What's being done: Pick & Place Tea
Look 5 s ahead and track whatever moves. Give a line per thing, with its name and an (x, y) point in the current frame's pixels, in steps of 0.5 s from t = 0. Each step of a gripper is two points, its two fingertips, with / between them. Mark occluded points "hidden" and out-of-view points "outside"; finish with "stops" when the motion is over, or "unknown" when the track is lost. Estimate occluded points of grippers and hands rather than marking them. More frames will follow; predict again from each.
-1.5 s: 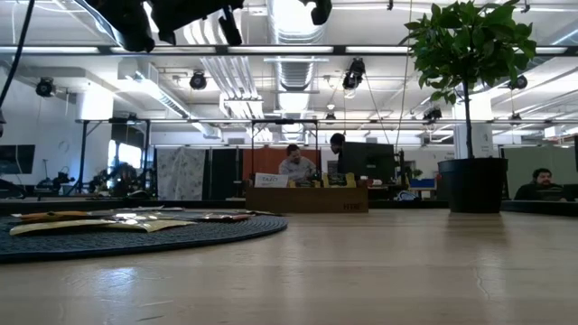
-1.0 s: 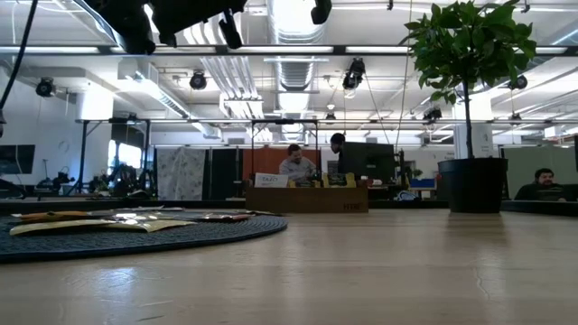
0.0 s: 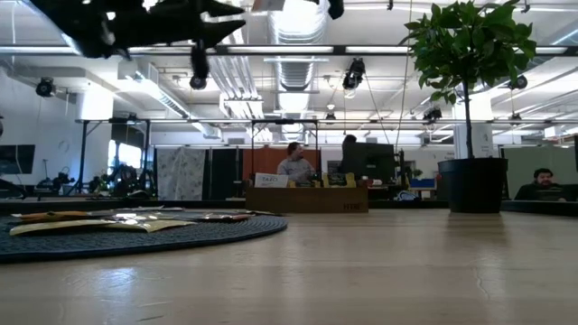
white and orange tea packet: (270, 0) (272, 61) (274, 122) (276, 171) (277, 172) (277, 171) (275, 162) (273, 152) (271, 147) (270, 156) (270, 171)
robot's left gripper: (246, 21)/(246, 12) (211, 49)/(211, 40) (210, 61)/(211, 51) (210, 72)/(211, 62) (208, 78)/(209, 69) (219, 103)/(222, 95) (253, 132)/(257, 127) (259, 149)/(264, 144) (257, 151)/(262, 146) (239, 130)/(243, 126) (218, 111)/(223, 106)
robot's right gripper: outside (271, 62)/(271, 62) (282, 131)/(282, 131) (280, 167)/(280, 167) (282, 169)/(282, 169) (282, 168)/(282, 168) (280, 143)/(280, 143) (274, 135)/(274, 135) (264, 130)/(264, 130) (267, 138)/(267, 138) (263, 155)/(263, 155)

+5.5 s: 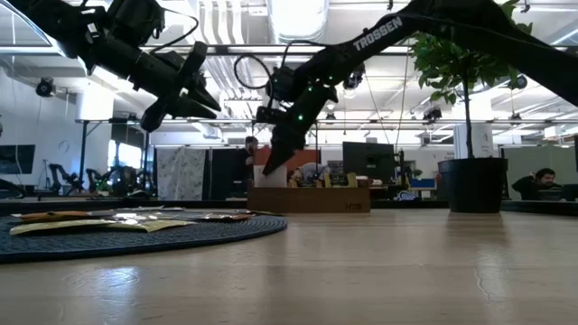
robot's left gripper: (216, 115)/(221, 109) (216, 115)/(221, 110) (210, 122)/(215, 117) (186, 151)/(191, 146) (187, 150)/(193, 144) (187, 150)/(193, 145) (187, 150)/(193, 145) (187, 150)/(193, 145) (189, 148)/(195, 143) (195, 133)/(201, 126) (150, 103)/(155, 92)
robot's right gripper: (263, 173)/(263, 173) (264, 173)/(265, 171) (255, 136)/(258, 137) (246, 118)/(247, 123) (242, 106)/(244, 110) (250, 107)/(251, 111) (251, 100)/(252, 104) (250, 97)/(251, 101) (244, 84)/(244, 88) stops

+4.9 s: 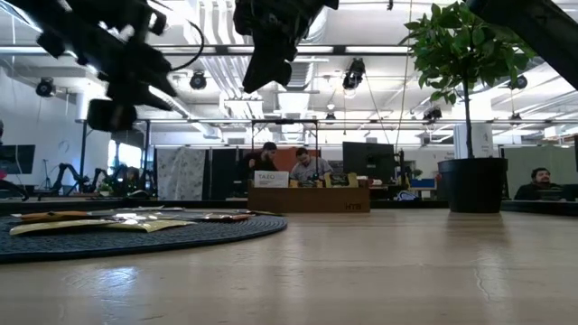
round dark woven placemat: (99, 232) (99, 232) (99, 232) (99, 232) (99, 232) (105, 232) (131, 230) stops
pile of assorted tea packets: (134, 219) (134, 219) (134, 219) (134, 219) (134, 219) (138, 219) (161, 218) stops
robot's left gripper: (171, 107)/(176, 96) (56, 76)/(52, 62) outside outside outside outside outside outside outside outside outside
robot's right gripper: (246, 85)/(247, 89) (245, 87)/(247, 91) (241, 88)/(242, 93) (258, 88)/(258, 92) (272, 111)/(271, 115) (264, 110)/(263, 114) (252, 109)/(252, 112) (251, 106)/(251, 110) (208, 78)/(209, 86) (101, 72)/(116, 95) (77, 99)/(104, 130)

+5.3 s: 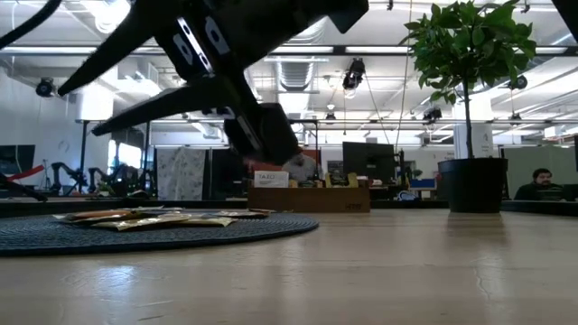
white and orange tea packet: hidden (39, 263) (120, 257) (121, 256) (102, 252) (114, 235) (176, 125) (213, 49) (211, 42) (208, 42) (215, 53)
round dark woven placemat: (131, 230) (150, 228) (172, 225) stops
pile of assorted tea packets: (161, 218) (177, 216) (197, 215) stops
robot's left gripper: outside (39, 301)/(36, 288) (131, 252)/(133, 236) (142, 239)/(146, 222) (149, 230)/(152, 212) (161, 188)/(162, 167) outside outside (181, 11)/(183, 5) (190, 30)/(197, 37) (200, 47)/(203, 50)
robot's right gripper: (68, 89)/(96, 121) (193, 113)/(241, 156) (214, 229)/(296, 277) (171, 218)/(247, 275) (176, 224)/(197, 241) (185, 224)/(185, 224) (202, 63)/(202, 63) (235, 25)/(235, 25) (230, 30)/(230, 30) (223, 27)/(223, 27) (223, 30)/(223, 30)

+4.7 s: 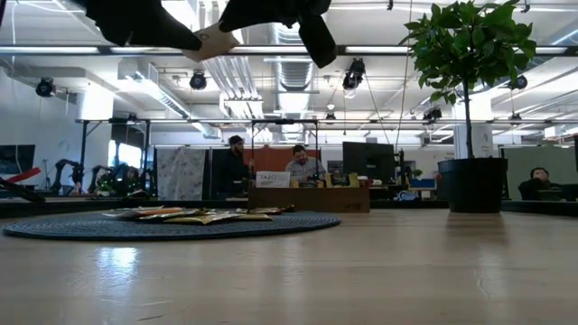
white and orange tea packet: (209, 42) (219, 60) (226, 84) (259, 127) (272, 156) (271, 184) (270, 188) (270, 193) stops
robot's left gripper: (194, 37)/(202, 45) (203, 49)/(203, 49) (212, 74)/(212, 74) (249, 116)/(249, 116) (265, 147)/(265, 147) (262, 170)/(262, 170) (262, 171)/(262, 171) (257, 158)/(258, 160) (254, 119)/(256, 119) (220, 151)/(220, 150) (166, 177)/(167, 178)
robot's right gripper: (223, 27)/(223, 27) (222, 31)/(222, 31) (259, 41)/(259, 41) (361, 18)/(363, 20) (363, 38)/(364, 39) (365, 39)/(367, 41) (365, 41)/(366, 42) (365, 41)/(366, 42) (364, 45)/(366, 46) (367, 70)/(369, 71) (350, 74)/(352, 76)

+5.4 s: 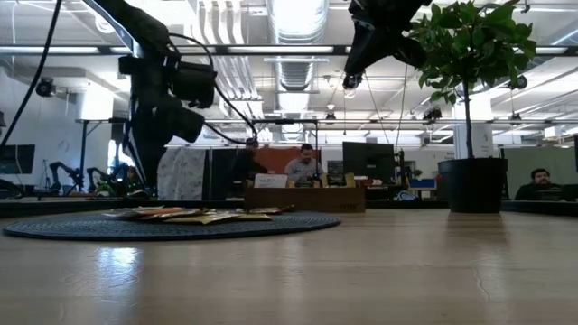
robot's left gripper: (148, 183)/(150, 179) (143, 188)/(145, 183) (174, 176)/(181, 170) (199, 167)/(206, 160) (197, 164)/(203, 156) (187, 160)/(194, 151) (192, 155)/(199, 145) (198, 159)/(205, 151) stops
robot's right gripper: (346, 73)/(348, 75) (344, 71)/(345, 73) (345, 57)/(346, 59) (351, 36)/(353, 38) (369, 33)/(371, 36) (384, 25)/(386, 28) (380, 8)/(382, 11) outside/(391, 3) outside/(389, 3) outside outside

